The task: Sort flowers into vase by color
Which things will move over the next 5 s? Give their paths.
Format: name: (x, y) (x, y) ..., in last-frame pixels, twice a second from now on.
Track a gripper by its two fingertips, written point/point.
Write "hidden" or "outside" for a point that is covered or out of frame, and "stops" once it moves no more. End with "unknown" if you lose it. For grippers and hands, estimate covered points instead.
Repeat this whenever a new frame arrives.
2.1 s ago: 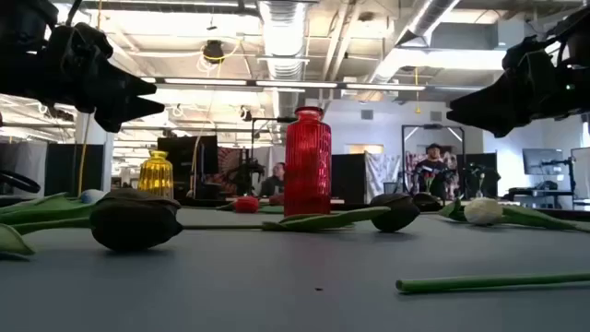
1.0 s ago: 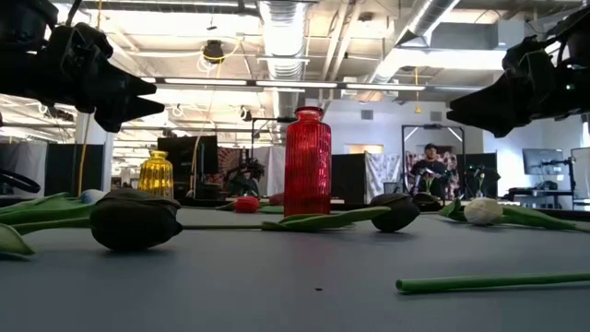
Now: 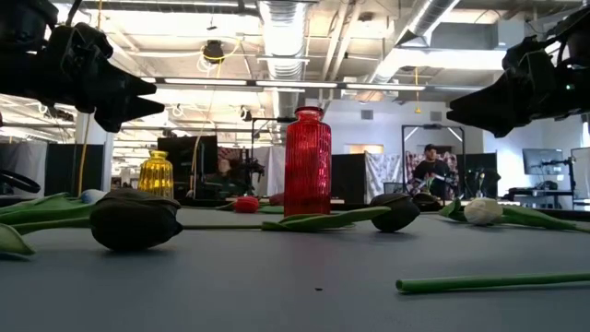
red tulip: (551, 222) (551, 222) (551, 222) (551, 222) (551, 222) (551, 222) (551, 222) (551, 222) (551, 222) (542, 218) (514, 186)
white tulip: (463, 212) (463, 212) (463, 212) (463, 212) (463, 212) (463, 212) (463, 212) (463, 212) (463, 212) (457, 212) (447, 211)
green flower stem: (494, 281) (494, 281) (494, 281) (494, 281) (494, 281) (494, 281) (494, 281) (494, 281) (494, 281) (527, 285) (577, 290)
robot's left gripper: (163, 109)/(155, 93) (163, 111)/(159, 91) (164, 106)/(166, 85) (172, 72)/(169, 50) (209, 46)/(210, 32) (230, 65)/(233, 57) (233, 52)/(237, 43) (232, 59)/(235, 52) (230, 70)/(234, 64) stops
robot's right gripper: (450, 109)/(447, 119) (450, 109)/(447, 119) (450, 108)/(447, 118) (450, 76)/(446, 92) (454, 65)/(448, 83) (512, 133)/(522, 143) (548, 172)/(566, 173) (558, 206)/(578, 201) outside outside (517, 188)/(518, 188)

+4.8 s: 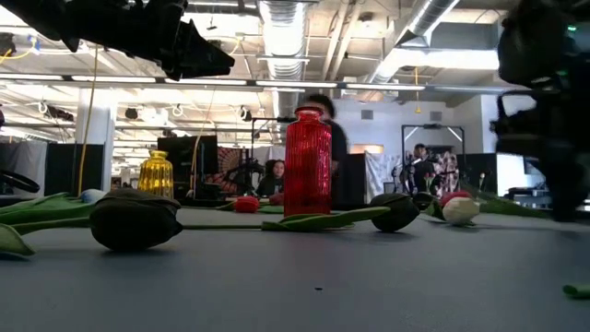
red tulip: (527, 211) (493, 149) (402, 11) (341, 13) (306, 9) (307, 9) (308, 9) (308, 9) (310, 10) (295, 22) (286, 36)
robot's left gripper: (230, 71)/(234, 65) (230, 71)/(234, 65) (230, 72)/(234, 65) (230, 72)/(234, 65) (229, 73)/(233, 67) (229, 75)/(233, 69) (229, 75)/(233, 69) (229, 76)/(233, 69) (236, 57)/(236, 45) (273, 38)/(272, 19) (299, 66)/(299, 49)
robot's right gripper: (558, 219)/(559, 219) (467, 137)/(467, 138) outside outside outside outside outside outside outside (303, 6)/(303, 7) (287, 18)/(287, 19)

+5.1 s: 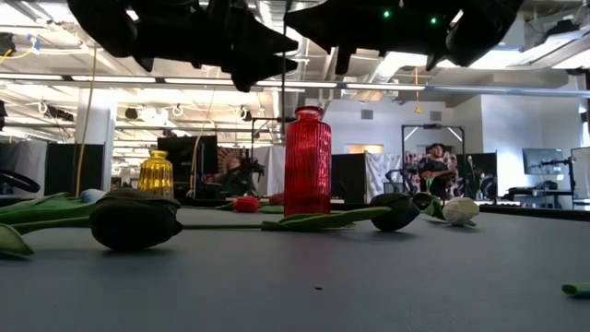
red tulip: (285, 39) (285, 39) (285, 39) (284, 40) (280, 44) (257, 41) (220, 33) (186, 49) (174, 72) (168, 97) (167, 120)
robot's left gripper: (296, 62)/(296, 45) (295, 60)/(295, 42) (295, 58)/(294, 50) (294, 57)/(294, 57) (293, 61)/(293, 61) (264, 47)/(264, 47) (225, 51)/(225, 51) (185, 69)/(185, 69) (175, 96)/(175, 96) (169, 119)/(169, 119) (163, 129)/(170, 126)
robot's right gripper: (288, 20)/(288, 20) (288, 20)/(288, 21) (288, 20)/(288, 20) (285, 20)/(286, 22) (289, 26)/(290, 39) (340, 36)/(339, 51) (367, 57)/(362, 69) (380, 77)/(373, 88) (381, 81)/(374, 91) (377, 75)/(370, 84) (372, 78)/(366, 86)

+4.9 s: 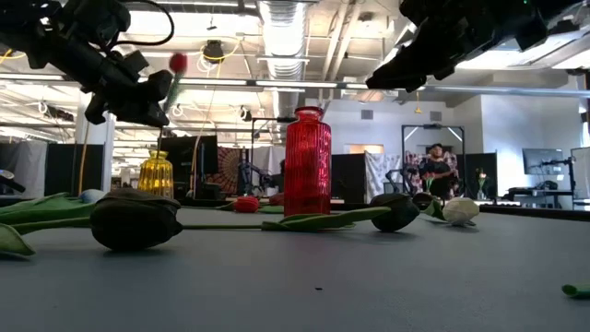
red tulip: (166, 118) (172, 130) stops
red tulip: (312, 207) (312, 207) (312, 207) (312, 207) (312, 207) (312, 207) (317, 206) (317, 164) (297, 59) (308, 3) (304, 4)
robot's left gripper: (163, 126)/(168, 125) (170, 113)/(179, 107) (182, 81)/(184, 67) (179, 72)/(178, 53) (219, 80)/(217, 67) (250, 45)/(247, 38) (249, 44)/(244, 38) (249, 44)/(244, 38) (252, 32)/(247, 23) (255, 12)/(251, 3) outside
robot's right gripper: (373, 76)/(367, 85) (370, 81)/(365, 89) (370, 81)/(365, 89) (369, 83)/(364, 90) (374, 154)/(377, 154) (380, 212)/(380, 209) (386, 230)/(387, 230) (374, 181)/(374, 181) (350, 85)/(350, 85) (320, 11)/(320, 11) outside

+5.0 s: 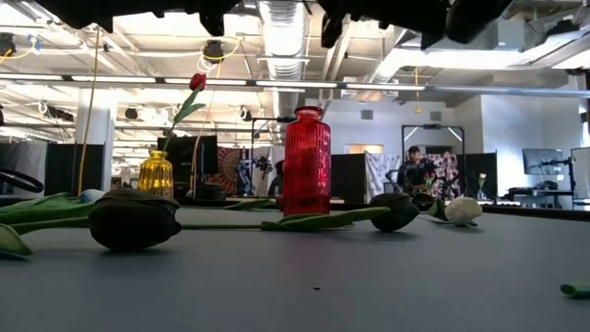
red tulip: (304, 4) (298, 5) (293, 5) hidden hidden hidden hidden (175, 29) (168, 42) (166, 50) (168, 63)
robot's left gripper: outside outside outside outside outside outside (203, 16)/(203, 16) (179, 42)/(179, 42) (173, 64)/(173, 64) (171, 68)/(171, 68) (174, 77)/(174, 77)
robot's right gripper: outside outside outside outside outside outside/(302, 13) (340, 23)/(329, 44) (337, 56)/(326, 73) (336, 54)/(324, 69) (333, 49)/(321, 64) (332, 49)/(320, 63)

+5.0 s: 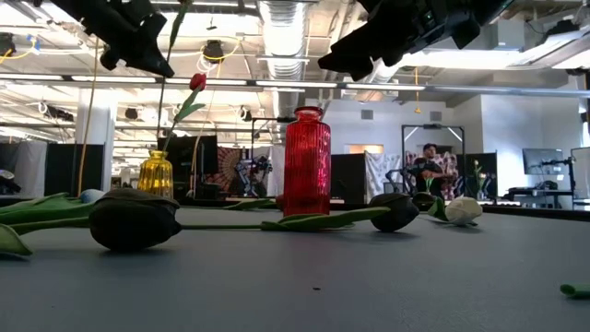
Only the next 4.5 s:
red tulip: (172, 130) (175, 115) (171, 112) (169, 111) (164, 112) (175, 125) stops
red tulip: (168, 63) (163, 89) (162, 81) (165, 90) (162, 107) (160, 118) (172, 125) stops
robot's left gripper: (174, 77)/(174, 77) (170, 93)/(170, 93) (168, 87)/(168, 87) (171, 93)/(171, 93) (163, 117)/(163, 117) (161, 118)/(165, 117) (150, 129)/(158, 126) (164, 95)/(169, 88) (123, 108)/(129, 97) (79, 132)/(88, 124)

